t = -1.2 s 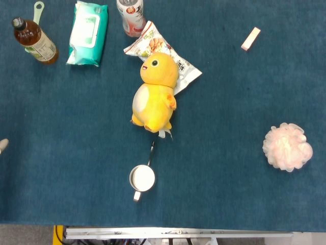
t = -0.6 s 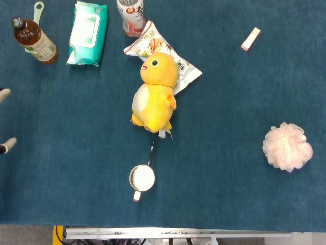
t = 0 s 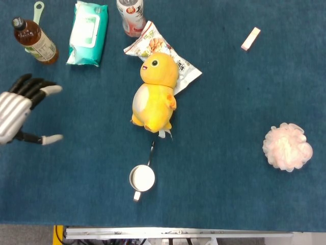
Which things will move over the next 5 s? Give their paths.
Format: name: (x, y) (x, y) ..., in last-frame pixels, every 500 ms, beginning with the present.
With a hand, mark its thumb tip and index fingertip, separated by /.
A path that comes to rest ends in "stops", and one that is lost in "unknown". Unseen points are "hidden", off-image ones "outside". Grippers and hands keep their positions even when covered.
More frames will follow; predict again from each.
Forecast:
five-fingered robot hand: (62, 137)/(61, 88) (97, 124)/(106, 79) (116, 125)/(130, 77) (133, 137)/(150, 88) (142, 146)/(162, 98) (140, 144)/(159, 96) (136, 142)/(154, 93) (130, 147)/(149, 98) (130, 147)/(148, 98) (135, 145)/(152, 96) (124, 152)/(142, 104)

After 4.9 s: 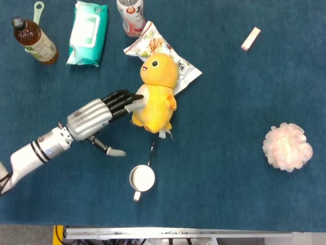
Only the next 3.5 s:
five-fingered robot hand: (125, 154)/(144, 105) (118, 143)/(134, 93) (83, 125)/(82, 69) (35, 116)/(28, 61) outside outside outside outside

